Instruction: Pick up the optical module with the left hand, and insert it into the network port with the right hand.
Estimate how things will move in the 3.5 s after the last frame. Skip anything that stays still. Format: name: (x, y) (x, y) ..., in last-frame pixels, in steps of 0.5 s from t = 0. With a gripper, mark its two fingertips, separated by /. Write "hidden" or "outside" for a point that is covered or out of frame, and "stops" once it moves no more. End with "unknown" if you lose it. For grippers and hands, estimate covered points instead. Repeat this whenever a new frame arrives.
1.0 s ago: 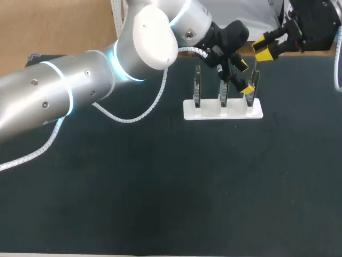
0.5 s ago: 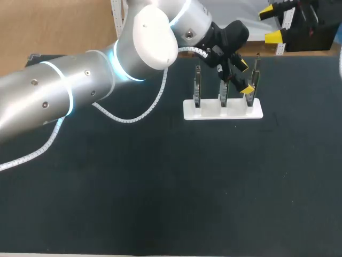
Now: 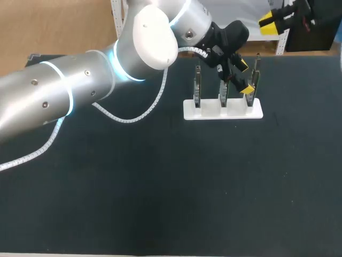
robot's right gripper: (261, 32)/(259, 26) (259, 36)/(259, 36) (258, 42)/(258, 42) (257, 47)/(257, 47) (258, 52)/(258, 52) (257, 58)/(257, 58) (255, 64)/(255, 64) (255, 65)/(255, 65)

